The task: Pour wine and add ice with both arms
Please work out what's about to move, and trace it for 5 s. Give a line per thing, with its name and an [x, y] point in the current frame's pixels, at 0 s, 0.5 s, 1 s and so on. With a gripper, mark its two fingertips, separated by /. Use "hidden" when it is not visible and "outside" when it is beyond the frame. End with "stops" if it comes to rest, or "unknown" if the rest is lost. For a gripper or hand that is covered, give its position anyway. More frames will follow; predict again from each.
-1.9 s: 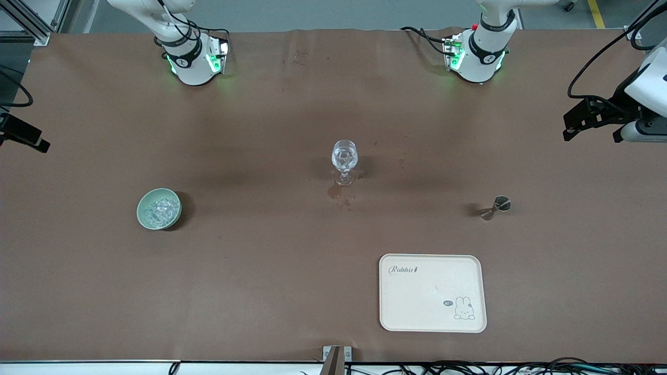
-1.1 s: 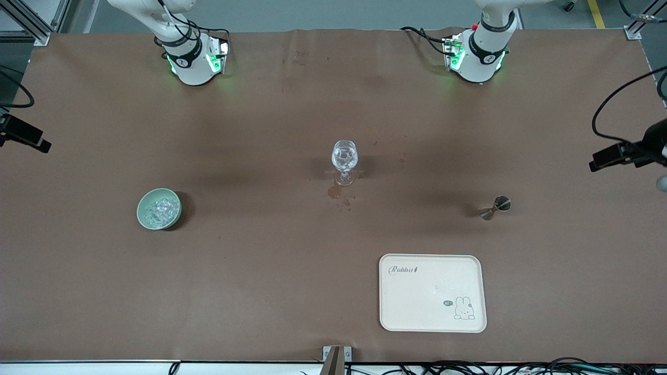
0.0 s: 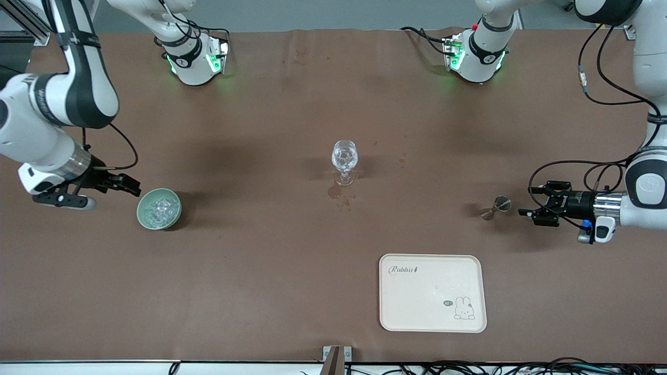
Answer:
metal jigger: [496, 207] [496, 207] [496, 207] [496, 207] [496, 207] [473, 198] [447, 187] [421, 177] [386, 155] [363, 145] [353, 142]
clear ice cube: [164, 206] [164, 206] [164, 206] [164, 206] [164, 206] [156, 205] [148, 204] [139, 202] [94, 186] [52, 168] [43, 160]
robot's left gripper: [520, 211]/[528, 191] [508, 222]/[512, 200] [497, 224]/[499, 203] [493, 222]/[495, 203] [489, 218]/[491, 203] [486, 214]/[487, 208] [461, 212]/[463, 206] [417, 186]/[420, 179] [385, 162]/[389, 155] [368, 152]/[371, 146] [365, 151]/[368, 145]
robot's right gripper: [106, 190]/[137, 193] [133, 202]/[161, 203] [146, 205]/[167, 206] [153, 206]/[165, 206] [155, 207]/[166, 208] [155, 207]/[166, 208] [157, 208]/[164, 208] [135, 203]/[143, 202] [84, 183]/[93, 183] [35, 160]/[47, 162] [33, 158]/[44, 159]

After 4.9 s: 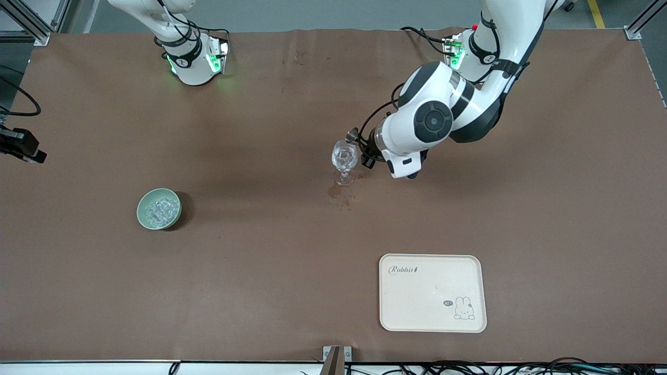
metal jigger: [353, 142] [354, 145] [355, 149] [358, 152] [360, 154] [363, 158] [389, 195] [421, 237] [440, 265] [453, 282] [457, 280]
clear ice cube: [43, 160] [44, 160] [46, 160] [46, 160] [47, 160] [50, 160] [86, 155] [138, 148] [248, 137] [326, 134] [348, 142]
robot's left gripper: [364, 150]/[367, 144] [367, 155]/[370, 148] [368, 157]/[370, 150] [365, 157]/[367, 150] [365, 158]/[368, 152] [366, 158]/[368, 152] [375, 173]/[377, 165] [424, 246]/[423, 238] [447, 286]/[444, 278] stops
robot's right gripper: [32, 158]/[43, 159] [35, 158]/[46, 159] [35, 158]/[46, 159] [36, 158]/[47, 159] [36, 157]/[47, 158] [36, 157]/[47, 158] [43, 154]/[54, 156] [133, 144]/[143, 146] [256, 131]/[265, 133] [314, 133]/[323, 136] [334, 137]/[342, 140]

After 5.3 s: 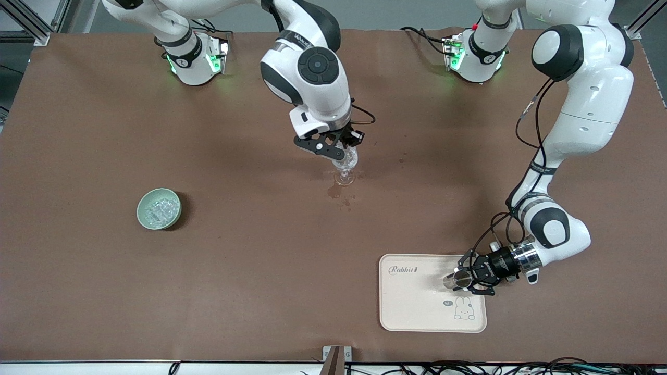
robot's left gripper: [454, 290]/[448, 278] [473, 288]/[465, 258] [504, 254]/[514, 227] [524, 205]/[557, 190] [555, 160]/[600, 155] [560, 122]/[604, 121] [555, 119]/[599, 119] [550, 119]/[594, 119] [550, 121]/[594, 121] [551, 121]/[595, 121] [542, 128]/[585, 126]
robot's right gripper: [337, 142]/[345, 145] [339, 146]/[347, 149] [338, 148]/[346, 151] [338, 149]/[346, 151] [338, 148]/[346, 151] [339, 148]/[347, 151] [334, 146]/[351, 152] [322, 148]/[352, 158] [244, 172]/[275, 192] [119, 181]/[154, 201] [55, 167]/[96, 182]

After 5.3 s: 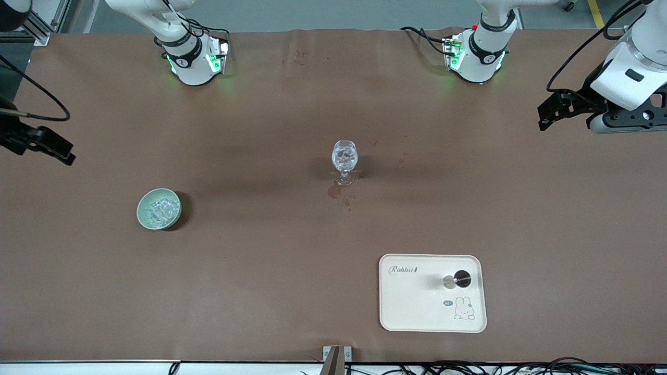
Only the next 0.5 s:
robot's right gripper: [27, 152]/[71, 162] outside/[31, 147]

